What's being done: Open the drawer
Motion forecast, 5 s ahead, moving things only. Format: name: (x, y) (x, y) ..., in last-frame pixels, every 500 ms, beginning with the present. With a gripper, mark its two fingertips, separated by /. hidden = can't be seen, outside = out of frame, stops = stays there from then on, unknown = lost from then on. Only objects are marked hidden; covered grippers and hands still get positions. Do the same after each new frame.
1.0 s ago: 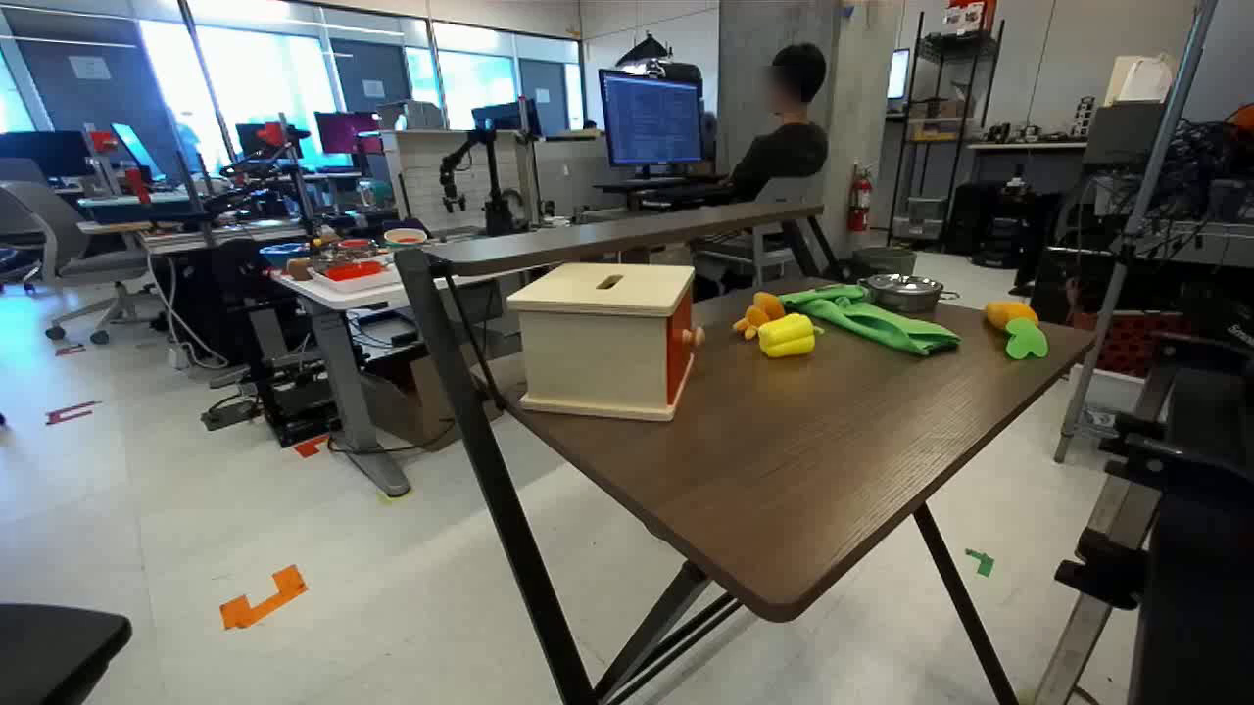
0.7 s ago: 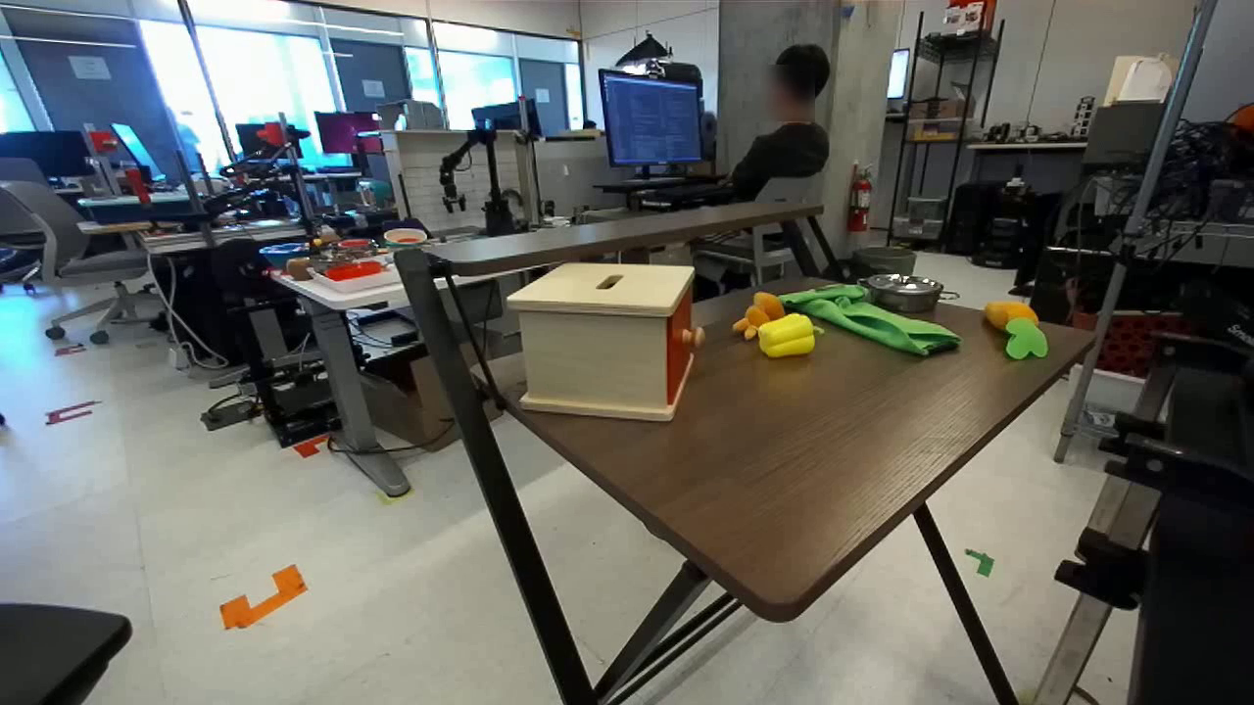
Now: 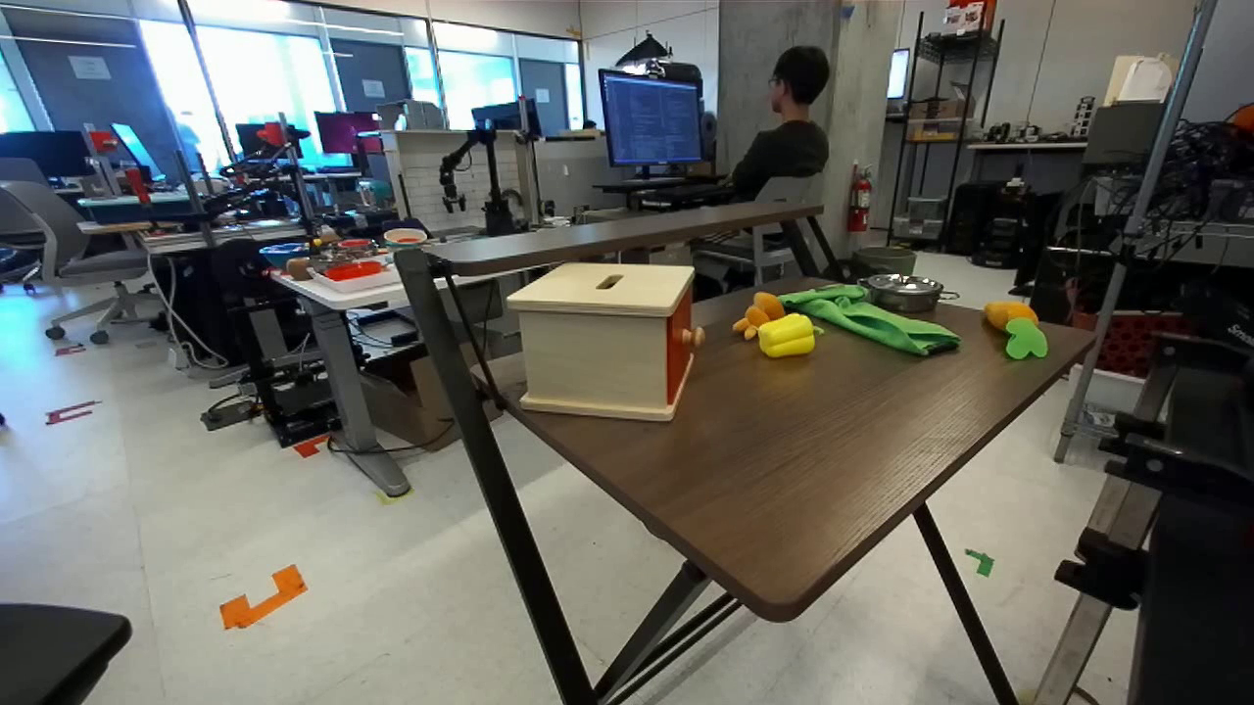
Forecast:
gripper: outside (969, 137)/(894, 115) (911, 222)/(837, 213) (921, 239)/(861, 237) (886, 259)/(847, 263) (849, 290)/(812, 310) (791, 315)/(754, 347) (752, 314)/(714, 346) (732, 336)/(703, 360) (722, 362)/(717, 368) (713, 359)/(692, 376)

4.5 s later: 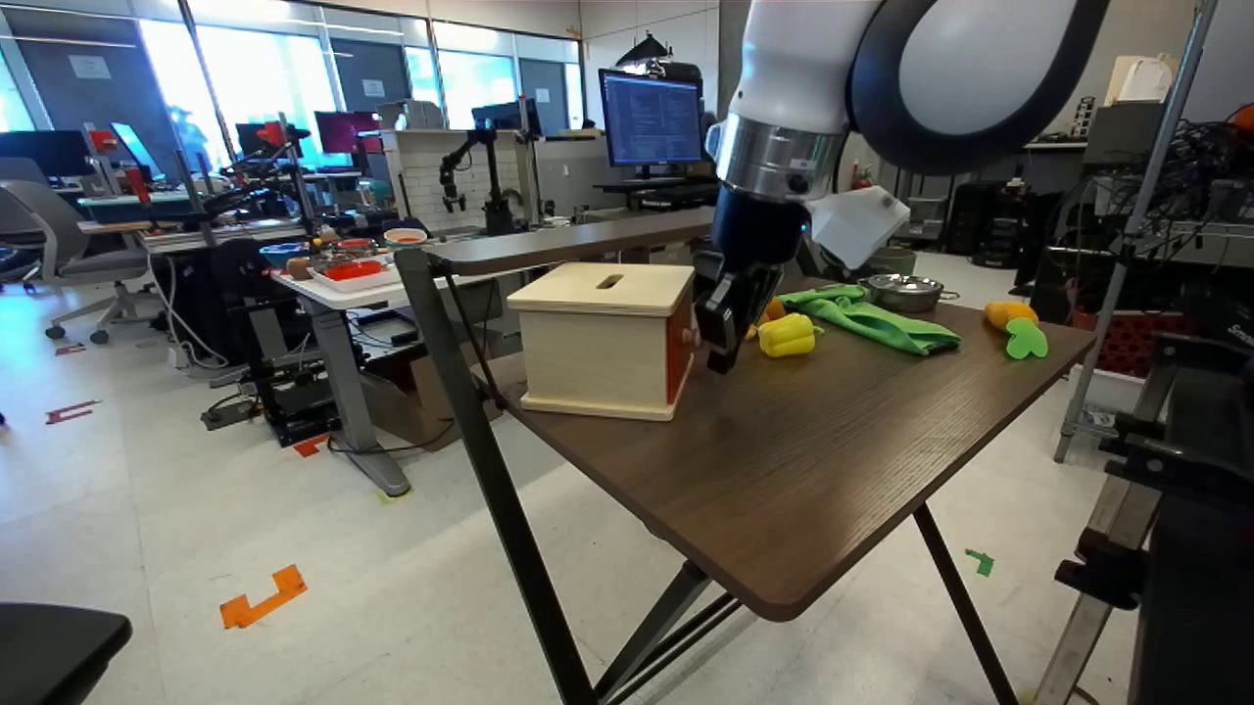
wooden drawer with red front: (611, 345) (611, 345) (611, 345) (611, 345) (611, 345) (611, 345) (614, 345) (633, 345) (658, 345) (668, 346) (678, 347)
gripper: (723, 362)/(716, 368) (713, 361)/(694, 377) (715, 350)/(688, 371) (719, 341)/(688, 371) (717, 336)/(692, 367) (706, 336)/(689, 357) (704, 344)/(697, 353) (727, 347)/(721, 356) (752, 346)/(746, 355) (766, 353)/(761, 362) (792, 368)/(782, 388)

